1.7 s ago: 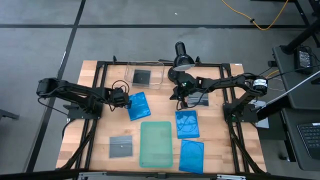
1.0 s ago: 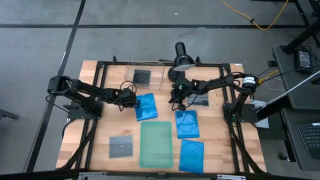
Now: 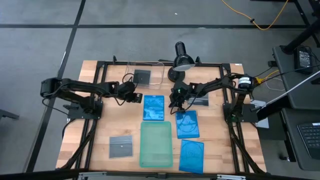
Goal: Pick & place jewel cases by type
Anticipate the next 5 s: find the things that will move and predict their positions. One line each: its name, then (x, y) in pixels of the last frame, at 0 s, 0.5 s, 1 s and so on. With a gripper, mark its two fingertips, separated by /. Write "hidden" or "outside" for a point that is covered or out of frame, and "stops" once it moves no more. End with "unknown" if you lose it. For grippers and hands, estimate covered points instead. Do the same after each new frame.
blue jewel case: (154, 107) (154, 107) (154, 107) (154, 107) (155, 106) (156, 106) (156, 105) (156, 104) (155, 99) (150, 84) (143, 73)
robot's left gripper: (140, 100)/(140, 100) (139, 103)/(142, 104) (143, 107)/(147, 108) (144, 110)/(148, 110) (148, 109)/(152, 109) (151, 106)/(154, 106) (153, 106)/(154, 106) (153, 106)/(154, 106) (154, 102)/(155, 102) (148, 87)/(148, 87) (140, 76)/(140, 77)
robot's right gripper: (169, 107)/(169, 107) (167, 108)/(167, 108) (166, 108)/(166, 108) (167, 108)/(167, 108) (167, 108)/(167, 108) (167, 108)/(166, 108) (167, 108)/(167, 108) (169, 107)/(169, 106) (170, 102)/(170, 102) (169, 99)/(169, 99) (168, 95)/(168, 95)

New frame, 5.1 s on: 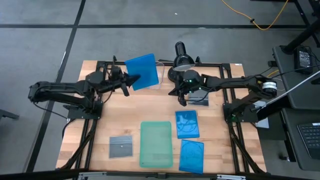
blue jewel case: (142, 71) (144, 66) (148, 68) (147, 65) (141, 55) (136, 48) (138, 51) (144, 70) (150, 94) (157, 118) (160, 140)
robot's left gripper: (140, 75)/(140, 75) (141, 70)/(141, 70) (143, 72)/(143, 72) (142, 69)/(142, 69) (138, 60)/(138, 60) (134, 52)/(134, 52) (137, 58)/(137, 58) (141, 71)/(141, 71) (143, 89)/(143, 90) (153, 120)/(154, 120) (157, 142)/(157, 142)
robot's right gripper: (169, 94)/(169, 94) (170, 92)/(170, 92) (171, 91)/(171, 91) (171, 90)/(171, 90) (171, 90)/(171, 90) (171, 90)/(171, 90) (171, 90)/(171, 90) (171, 91)/(171, 90) (170, 99)/(170, 99) (172, 111)/(172, 110) (175, 112)/(175, 111)

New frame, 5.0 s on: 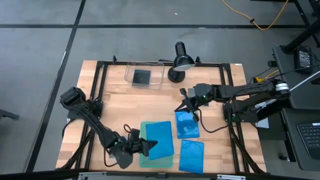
blue jewel case: (160, 140) (153, 147) stops
robot's left gripper: (157, 142)/(157, 142) (151, 149)/(151, 149) (152, 147)/(153, 147) (152, 147)/(155, 147) (153, 146)/(157, 146) (150, 146)/(154, 146) (145, 141)/(149, 141) (143, 128)/(147, 128) (142, 114)/(142, 114) (143, 104)/(143, 104) (142, 99)/(143, 99)
robot's right gripper: (175, 112)/(175, 111) (177, 112)/(177, 112) (177, 112)/(177, 112) (177, 112)/(177, 112) (178, 113)/(177, 113) (179, 113)/(178, 113) (180, 115)/(179, 115) (183, 113)/(182, 112) (192, 116)/(192, 115) (196, 120)/(196, 120) (190, 124)/(190, 124)

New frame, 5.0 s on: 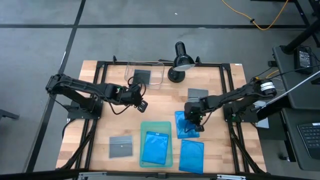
blue jewel case: (187, 124) (178, 116) (166, 107) (164, 104) (164, 104) (162, 106) stops
robot's left gripper: (142, 99)/(143, 99) (144, 96)/(144, 96) (144, 96)/(144, 96) (145, 95)/(145, 95) (147, 91)/(147, 91) (141, 100)/(141, 100) (149, 110)/(149, 110) (147, 113)/(149, 112) (146, 112)/(149, 111) (145, 113)/(148, 112) (144, 114)/(147, 112)
robot's right gripper: (190, 124)/(190, 124) (180, 114)/(180, 114) (167, 104)/(167, 104) (170, 96)/(170, 96) (180, 97)/(180, 97) (177, 107)/(177, 107) (173, 108)/(173, 108) (176, 105)/(176, 105) (178, 101)/(178, 101) (180, 105)/(180, 105) (176, 110)/(176, 110)

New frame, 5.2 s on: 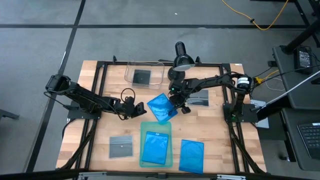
blue jewel case: (162, 108) (163, 108) (163, 108) (159, 109) (158, 107) (157, 107) (157, 107) (157, 106) (157, 104) stops
robot's left gripper: (144, 114)/(147, 112) (144, 114)/(147, 112) (144, 113)/(147, 112) (144, 112)/(147, 110) (143, 109)/(146, 107) (141, 108)/(145, 107) (144, 111)/(147, 110) (150, 111)/(153, 110) (153, 108)/(156, 107) (155, 107)/(156, 106) (156, 107)/(156, 107)
robot's right gripper: (174, 110)/(174, 110) (175, 107)/(175, 107) (179, 109)/(179, 109) (172, 111)/(172, 110) (166, 105)/(166, 105) (174, 106)/(174, 106) (172, 109)/(172, 109) (169, 111)/(169, 111) (169, 112)/(169, 112) (169, 112)/(169, 112) (172, 108)/(172, 108)

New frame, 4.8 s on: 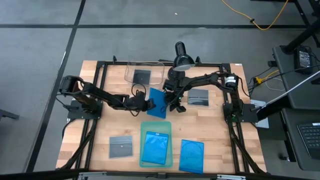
blue jewel case: (158, 103) (157, 102) (153, 98) (146, 87) (149, 80) (151, 79) (152, 78) (153, 77) (159, 92) (158, 112) (162, 138)
robot's left gripper: (156, 106)/(156, 106) (155, 107)/(155, 107) (149, 102)/(149, 102) (141, 92)/(141, 92) (142, 82)/(142, 82) (145, 79)/(145, 79) (146, 79)/(147, 79) (151, 83)/(151, 83) (154, 96)/(154, 96) (154, 117)/(154, 118) (159, 142)/(159, 142)
robot's right gripper: (171, 110)/(171, 110) (172, 105)/(172, 105) (173, 98)/(173, 98) (178, 87)/(178, 87) (178, 86)/(178, 86) (178, 86)/(178, 85) (178, 86)/(178, 85) (179, 86)/(179, 86) (179, 86)/(179, 86) (180, 89)/(180, 89) (180, 94)/(180, 94)

